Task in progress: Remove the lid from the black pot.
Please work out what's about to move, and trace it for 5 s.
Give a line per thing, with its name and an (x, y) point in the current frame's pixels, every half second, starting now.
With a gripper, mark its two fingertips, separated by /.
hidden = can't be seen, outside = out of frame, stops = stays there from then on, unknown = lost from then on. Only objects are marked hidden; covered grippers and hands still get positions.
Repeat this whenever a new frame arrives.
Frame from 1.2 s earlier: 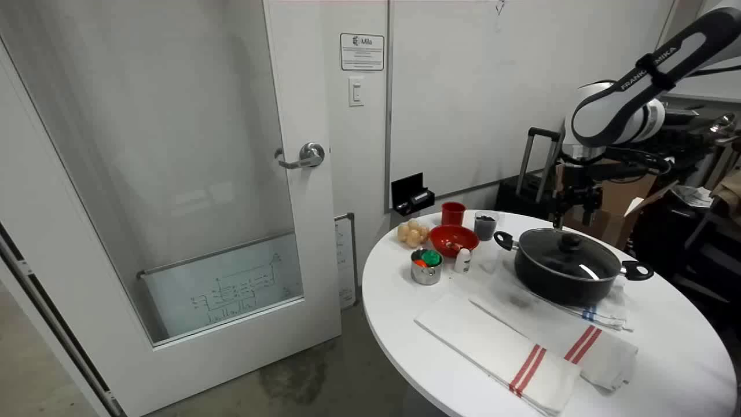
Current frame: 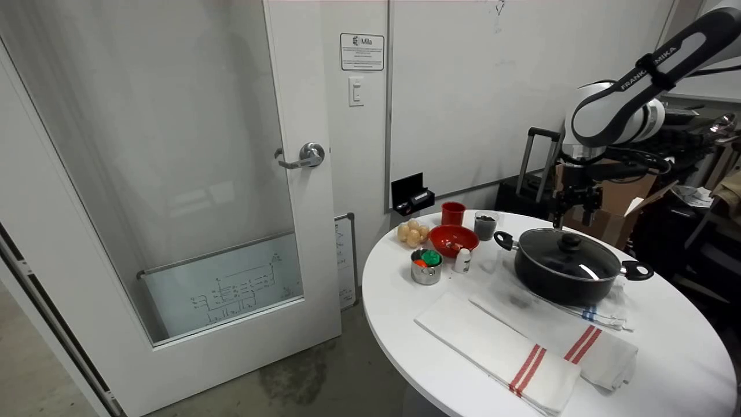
gripper: (586, 226)/(559, 230) (586, 226)/(559, 230) (586, 226)/(559, 230) (586, 226)/(559, 230) (586, 227)/(560, 231) (591, 234)/(564, 238) (584, 237)/(559, 241) (576, 241)/(560, 244) (574, 241)/(561, 243) (574, 235)/(562, 238) (564, 235)/(553, 241)

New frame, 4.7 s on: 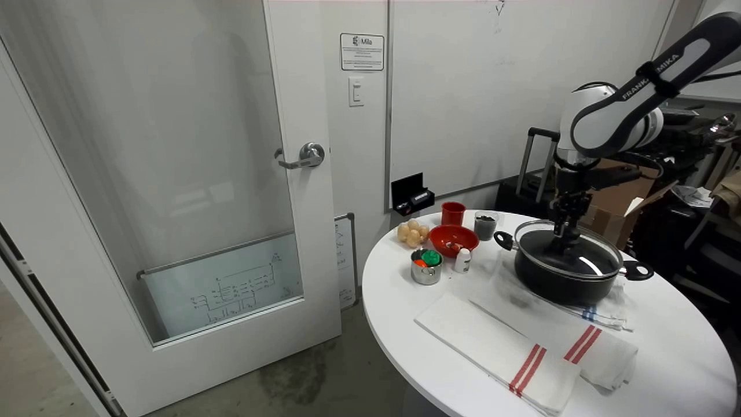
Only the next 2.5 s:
glass lid with black knob: (567, 249) (556, 259) (537, 279) (516, 299) (496, 320) (496, 320)
gripper: (571, 233)/(559, 237) (556, 239)/(546, 246) (521, 265)/(513, 274) (502, 291)/(496, 301) (494, 295)/(488, 308) (488, 281)/(479, 300)

